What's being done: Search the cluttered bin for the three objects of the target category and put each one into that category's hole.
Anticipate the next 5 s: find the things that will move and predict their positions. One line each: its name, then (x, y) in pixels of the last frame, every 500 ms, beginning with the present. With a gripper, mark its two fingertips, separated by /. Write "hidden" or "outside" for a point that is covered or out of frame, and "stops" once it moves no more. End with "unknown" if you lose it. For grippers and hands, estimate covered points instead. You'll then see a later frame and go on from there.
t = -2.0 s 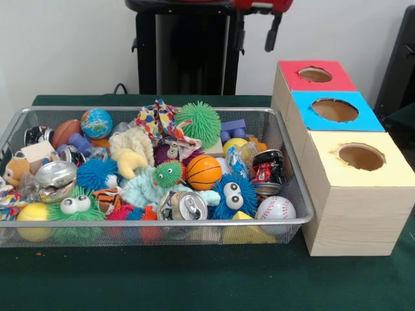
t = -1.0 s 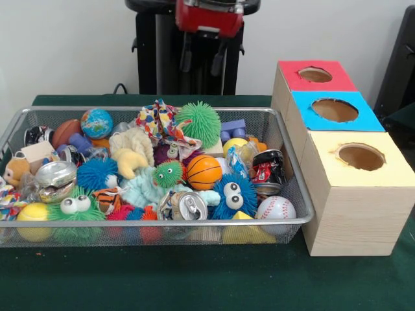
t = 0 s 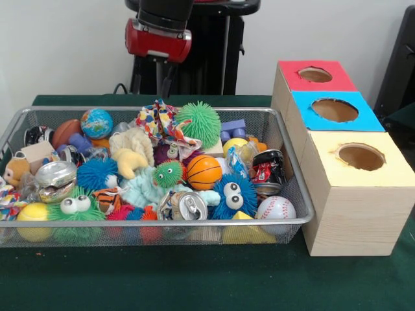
crumpled polka-dot paper: (166, 127) (166, 127) (166, 128) (167, 127) (166, 127) (167, 125) (169, 119) (174, 98) (209, 76) (269, 64) (329, 58)
gripper: (158, 95)/(136, 92) (160, 110)/(137, 107) (168, 121)/(146, 120) (177, 123)/(156, 123) (167, 120)/(148, 119) (154, 122)/(154, 122) (157, 116)/(157, 116) (163, 88)/(163, 88) (191, 68)/(191, 68) (264, 55)/(264, 55) (312, 50)/(312, 50)

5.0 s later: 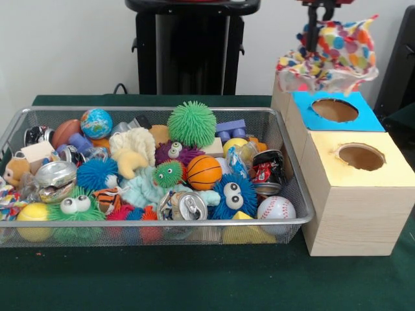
crumpled polka-dot paper: (329, 58) (365, 71) (370, 92) (365, 123) (370, 140) (371, 147) (370, 151) (368, 153) (369, 152) (368, 149) (367, 147)
gripper: (313, 50)/(313, 50) (349, 62)/(349, 62) (354, 81)/(354, 81) (350, 109)/(350, 109) (360, 130)/(360, 130) (367, 143)/(367, 143) (362, 162)/(362, 162) (351, 178)/(351, 178) (348, 173)/(348, 173) (371, 152)/(346, 150) (364, 139)/(338, 136)

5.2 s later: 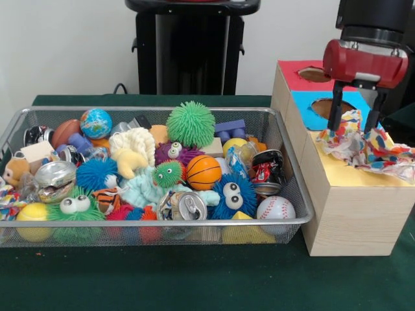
gripper: (362, 133)/(336, 129) (363, 101)/(337, 98) (378, 78)/(350, 75) (381, 77)/(353, 74) (353, 62)/(320, 59) (277, 47)/(242, 42) (193, 60)/(159, 54) (141, 79)/(109, 72) (107, 97)/(74, 91) (102, 121)/(71, 116) (94, 141)/(63, 138)

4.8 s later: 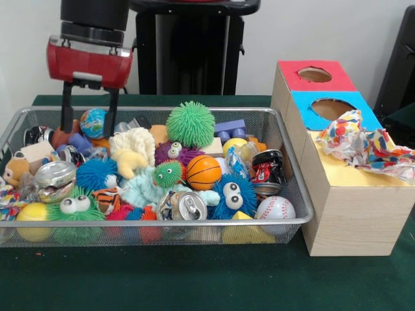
gripper: (98, 135)/(68, 132) (75, 153)/(43, 151) (51, 173)/(17, 172) (68, 192)/(34, 191) (75, 197)/(42, 196) (23, 185)/outside (4, 176)/outside (33, 185)/outside (32, 193)/outside (34, 201)/(2, 198) (28, 202)/outside

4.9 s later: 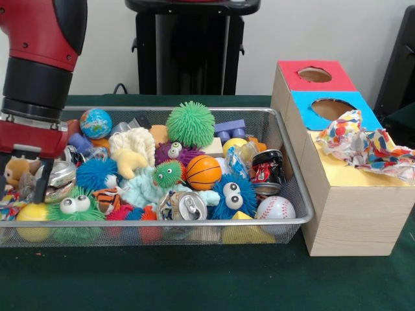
crumpled polka-dot paper: (8, 202) (8, 201) (7, 201) (6, 202) (4, 201) (6, 199) (10, 194) stops
gripper: (30, 202)/outside (16, 200)/outside (9, 203)/outside (11, 212)/outside (3, 213)/outside outside outside outside (10, 105)/outside (34, 115)/(4, 106) (61, 135)/(31, 128)

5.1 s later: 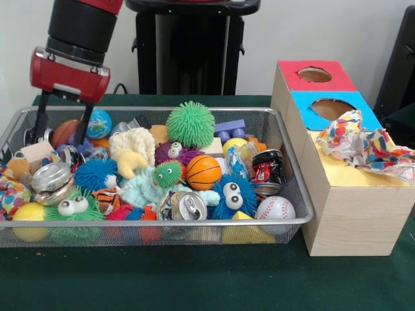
crushed silver can: (53, 184) (53, 184) (53, 184) (54, 185) (58, 188) (58, 189) (60, 187) (64, 182) (66, 183) (62, 183) (60, 183)
gripper: (67, 141)/(38, 135) (70, 155)/(42, 150) (40, 149)/(12, 143) (42, 157)/(15, 151) (57, 167)/(29, 163) (51, 167)/(24, 163) (34, 174)/(6, 169) (29, 179)/(0, 175) (33, 181)/(4, 177) (23, 188)/outside (21, 199)/outside

